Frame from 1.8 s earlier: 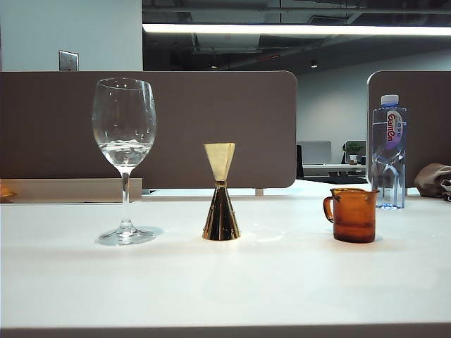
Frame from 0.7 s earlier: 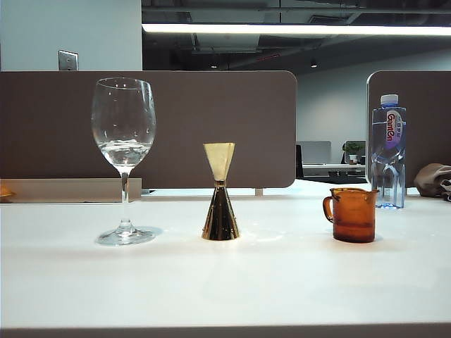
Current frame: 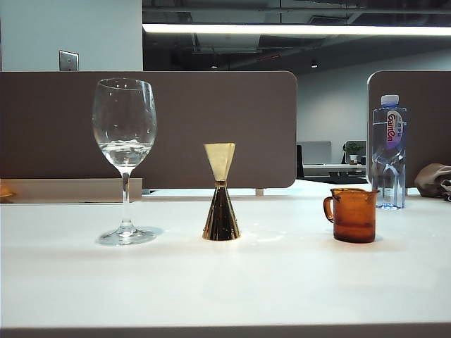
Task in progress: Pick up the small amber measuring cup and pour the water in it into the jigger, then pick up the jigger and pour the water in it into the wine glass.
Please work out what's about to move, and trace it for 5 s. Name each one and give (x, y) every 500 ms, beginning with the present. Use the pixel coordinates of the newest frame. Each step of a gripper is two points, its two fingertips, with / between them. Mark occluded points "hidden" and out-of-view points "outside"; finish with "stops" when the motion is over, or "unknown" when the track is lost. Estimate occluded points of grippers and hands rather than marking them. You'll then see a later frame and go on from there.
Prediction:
robot's right gripper: outside outside outside outside outside outside outside outside outside outside (400, 108)/(408, 109)

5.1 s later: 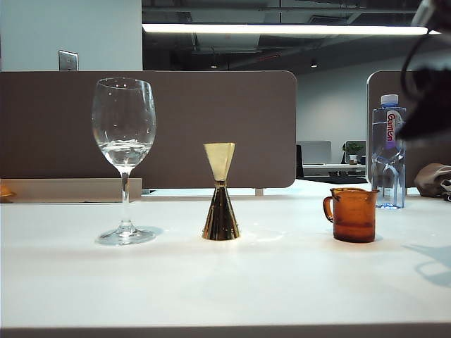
small amber measuring cup: (353, 215) (353, 215) (353, 215) (348, 213) (345, 212) (345, 212) (343, 210) (325, 156) (299, 115) (284, 108) (258, 121)
robot's right gripper: (398, 135)/(407, 136) (385, 188)/(408, 191) (359, 216)/(391, 218) (337, 205)/(370, 202) (327, 219)/(362, 216) (323, 219)/(353, 217) (326, 221)/(351, 219) (317, 182)/(342, 177) (283, 129)/(309, 124) (267, 122)/(290, 113) (243, 136)/(262, 119)

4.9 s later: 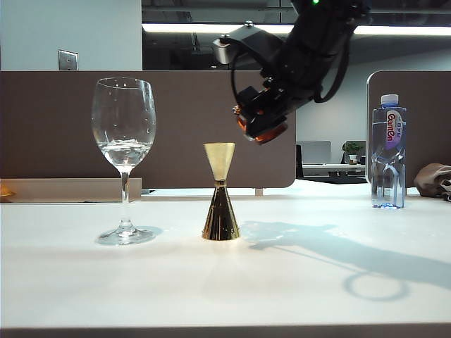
small amber measuring cup: (260, 120) (253, 123) (247, 111) (239, 93) (234, 85) (230, 88) (227, 86) (244, 80) (316, 99) (338, 169) (342, 209)
robot's right gripper: (249, 134)/(268, 120) (245, 145)/(259, 124) (243, 133)/(250, 109) (240, 119)/(243, 92) (234, 106)/(234, 78) (230, 109)/(226, 80) (227, 106)/(220, 76) (237, 105)/(238, 76) (306, 115)/(334, 107) (328, 184)/(360, 180) (323, 216)/(354, 214)

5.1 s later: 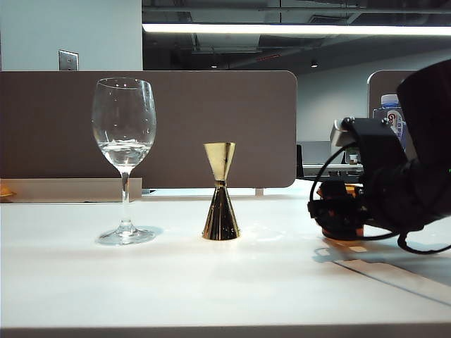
robot's right gripper: (322, 218)/(354, 217) (328, 218)/(359, 218) (318, 217)/(362, 217) (318, 209)/(373, 207) (286, 168)/(342, 168) (240, 166)/(286, 168) (197, 178)/(240, 180) (201, 192)/(234, 193) (203, 184)/(233, 185) (206, 189)/(230, 190) (211, 189)/(224, 189)

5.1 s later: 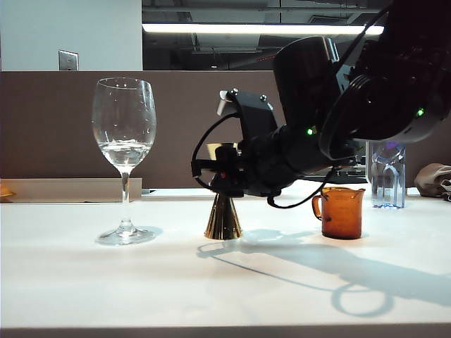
gold jigger: (223, 192) (217, 192) (214, 145) (202, 101) (181, 76) (180, 75) (181, 82) (185, 89) (190, 73) (174, 44) (164, 33)
robot's right gripper: (211, 188)/(224, 189) (208, 185)/(216, 185) (204, 143)/(212, 143) (193, 97)/(200, 97) (172, 75)/(179, 74) (173, 79)/(178, 76) (172, 84)/(176, 79) (176, 95)/(178, 90) (183, 79)/(184, 72) (168, 54)/(168, 46) (153, 40)/(151, 32)

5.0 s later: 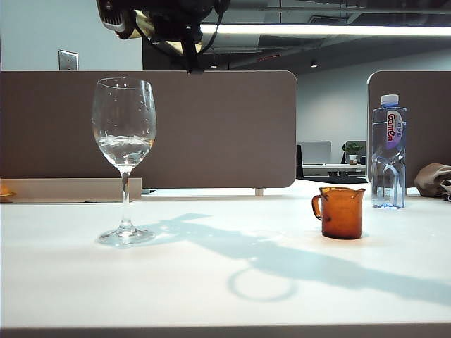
gold jigger: (163, 32) (181, 41) (232, 95) (244, 151) (237, 189) (235, 192) stops
robot's right gripper: (152, 40)/(151, 32) (175, 45)/(176, 37) (216, 99)/(222, 96) (234, 145)/(242, 145) (229, 181)/(236, 182) (218, 192)/(241, 193) (209, 185)/(254, 185) (297, 147)/(314, 147) (348, 128)/(351, 128) (389, 115)/(394, 115) (431, 158)/(437, 157)

